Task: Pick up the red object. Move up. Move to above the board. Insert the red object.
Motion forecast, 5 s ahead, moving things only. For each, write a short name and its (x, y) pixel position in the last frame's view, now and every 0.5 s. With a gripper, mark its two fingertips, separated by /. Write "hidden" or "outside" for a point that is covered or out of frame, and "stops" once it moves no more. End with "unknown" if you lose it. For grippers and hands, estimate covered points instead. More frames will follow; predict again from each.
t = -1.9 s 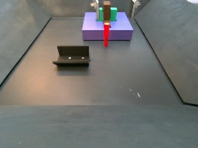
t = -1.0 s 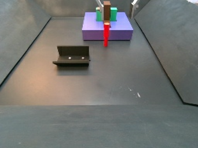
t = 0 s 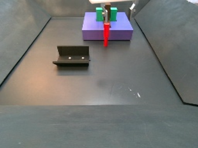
red peg: (106, 34) (106, 34) (106, 34) (106, 34) (106, 34) (106, 34) (106, 34) (106, 34) (107, 34) (107, 34) (108, 18)
gripper: (106, 21)/(127, 20) (97, 20)/(118, 19) (97, 25)/(117, 24) (96, 29)/(115, 29) (96, 30)/(115, 30) (96, 30)/(115, 30) (99, 30)/(111, 31) (101, 30)/(110, 31) (101, 30)/(110, 31) (101, 30)/(110, 31) (101, 18)/(110, 18)

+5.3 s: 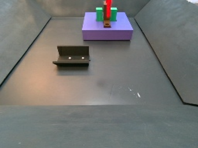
red peg: (109, 6) hidden hidden hidden hidden (104, 0) (105, 5) (105, 11) (108, 12) stops
gripper: outside outside outside outside outside outside outside (100, 6)/(109, 6) (102, 7)/(111, 8) (103, 7)/(111, 7) (101, 7)/(110, 8)

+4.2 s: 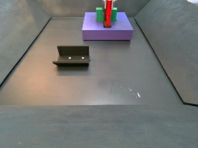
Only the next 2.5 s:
gripper: (104, 7)/(112, 8) (101, 7)/(110, 8) (102, 7)/(111, 7) (103, 5)/(112, 6) (104, 6)/(112, 7) (104, 12)/(112, 13)

